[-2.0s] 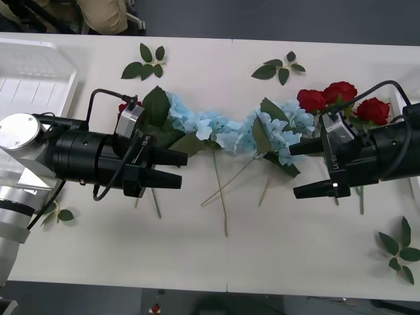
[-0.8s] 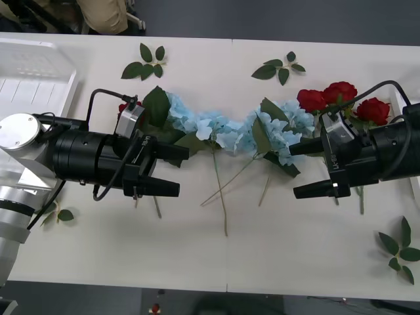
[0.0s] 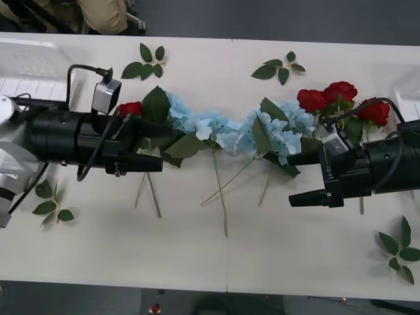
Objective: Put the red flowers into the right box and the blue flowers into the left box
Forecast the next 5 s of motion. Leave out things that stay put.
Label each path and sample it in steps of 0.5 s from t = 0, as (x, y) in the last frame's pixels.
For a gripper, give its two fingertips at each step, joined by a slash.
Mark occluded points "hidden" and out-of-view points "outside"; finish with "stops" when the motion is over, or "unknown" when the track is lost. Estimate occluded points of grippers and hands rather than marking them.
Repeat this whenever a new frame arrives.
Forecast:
red rose: (140, 151) (140, 151) (140, 151) (140, 151) (140, 151) (140, 151) (140, 151) (140, 151) (142, 151) (140, 146) (137, 140)
blue hydrangea: (164, 135) (164, 135) (164, 135) (164, 135) (164, 135) (164, 135) (164, 135) (164, 135) (164, 135) (164, 131) (164, 126)
robot's left gripper: (160, 162)/(171, 131) (141, 140)/(139, 123) (142, 125)/(119, 122) (145, 139)/(113, 140) (154, 153)/(119, 150) (157, 172)/(123, 162) (156, 178)/(124, 169) (164, 171)/(132, 161) (161, 176)/(129, 166) (153, 173)/(139, 169) (143, 168)/(142, 167)
robot's right gripper: (288, 198)/(286, 163) (298, 175)/(305, 153) (326, 153)/(358, 147) (352, 129)/(390, 139) (371, 131)/(405, 149) (374, 130)/(406, 149) (356, 132)/(388, 148) (351, 132)/(383, 146) (353, 142)/(387, 154) (355, 145)/(388, 157) (365, 147)/(379, 153)

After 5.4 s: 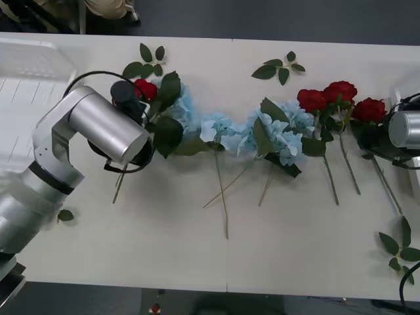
red rose: (135, 135) (130, 136) (125, 136) (119, 138) (112, 142) (107, 144) (107, 144) (107, 144) (106, 144) (105, 143) (107, 136)
red rose: (374, 148) (385, 134) (396, 119) hidden hidden hidden hidden hidden hidden hidden hidden
blue hydrangea: (164, 122) (162, 118) (159, 113) (153, 112) (144, 112) (136, 113) stops
robot's left gripper: (134, 151)/(134, 151) (113, 133)/(112, 133) (124, 129)/(115, 127) (136, 132)/(97, 121) (126, 133)/(88, 125) (116, 129)/(80, 127) (114, 130)/(79, 132) (121, 136)/(88, 139) (121, 143)/(88, 145) (114, 141)/(96, 142) (101, 140)/(101, 140)
robot's right gripper: (372, 149)/(372, 150) (370, 149)/(370, 149) (389, 132)/(389, 132) outside outside outside outside outside outside (396, 109)/outside (345, 117)/(383, 121)

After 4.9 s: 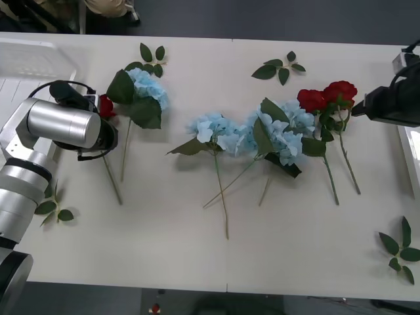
red rose: (104, 143) (119, 108) (141, 77) (197, 70) (240, 73) (266, 77) (281, 79) (280, 83) (275, 94) (270, 106) (269, 110)
red rose: (341, 129) (341, 129) (341, 129) (341, 129) (341, 129) (344, 128) (346, 128) (344, 126) (342, 122) (340, 119) (339, 117)
red rose: (319, 139) (319, 139) (319, 139) (319, 139) (321, 140) (326, 141) (329, 140) stops
blue hydrangea: (137, 112) (139, 107) (140, 104) stops
robot's left gripper: (103, 140)/(103, 140) (112, 122)/(112, 122) (138, 73)/(137, 73) (201, 66)/(200, 65) (235, 90)/(234, 89) (273, 91)/(273, 90) (280, 91)/(279, 91) stops
robot's right gripper: (356, 113)/(395, 120) (326, 126)/(363, 127) (332, 128)/(367, 131) (323, 128)/(357, 130) (321, 131)/(354, 133) (338, 135)/(347, 136) (342, 134)/(342, 134) (335, 116)/(336, 116) (342, 108)/(344, 108) (331, 102)/(363, 109) (358, 108)/(385, 109)

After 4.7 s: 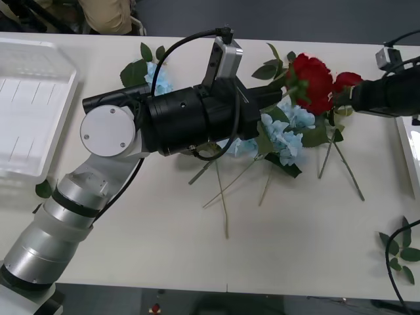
robot's right gripper: (339, 103)/(370, 109) (370, 112)/(393, 110) (378, 142)/(387, 126) (370, 156)/(369, 137) (331, 191)/(315, 166) (320, 184)/(297, 177) (300, 173)/(284, 187) (264, 197)/(256, 214) (223, 191)/(216, 210) (187, 178)/(183, 201) (190, 173)/(187, 189)

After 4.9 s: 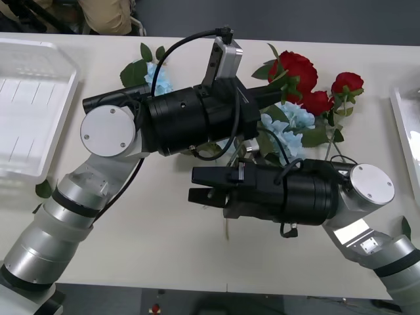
red rose: (269, 112) (277, 108) (279, 106) (291, 93) (329, 99) (367, 104) (397, 109) hidden hidden hidden hidden
robot's left gripper: (280, 91)/(280, 91) (280, 91)/(280, 91) (281, 92)/(279, 90) (294, 107)/(267, 77) (294, 107)/(267, 77) (294, 107)/(267, 77) (294, 107)/(267, 77) (288, 101)/(261, 72) (209, 72)/(187, 44) (135, 87)/(112, 76) (117, 94)/(88, 81)
robot's right gripper: (190, 174)/(187, 192) (188, 181)/(188, 182) (189, 179)/(189, 180) (197, 172)/(196, 173) (219, 176)/(219, 177) (278, 160)/(278, 161) (346, 136)/(346, 136) (412, 137)/(412, 138) outside outside outside

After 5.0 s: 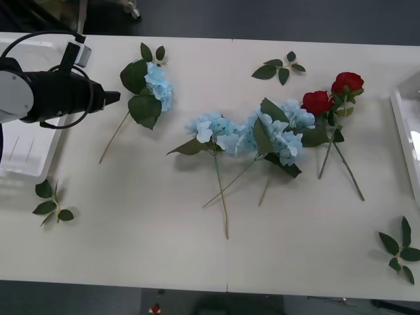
blue hydrangea: (140, 104) (140, 104) (140, 104) (140, 104) (145, 105) (129, 84) (84, 58) (15, 67) (6, 99) (7, 116) (7, 120)
robot's left gripper: (117, 94)/(88, 81) (127, 121)/(100, 105) (143, 128)/(117, 111) (144, 132)/(119, 115) (135, 126)/(131, 124) (129, 119)/(129, 119) (54, 77)/(54, 77) outside outside outside (8, 123)/outside
robot's right gripper: outside outside outside outside outside (377, 147)/(411, 157) (357, 131)/(387, 147) (352, 108)/(381, 127) (358, 107)/(387, 126) (345, 105)/(372, 124) (341, 106)/(368, 125)

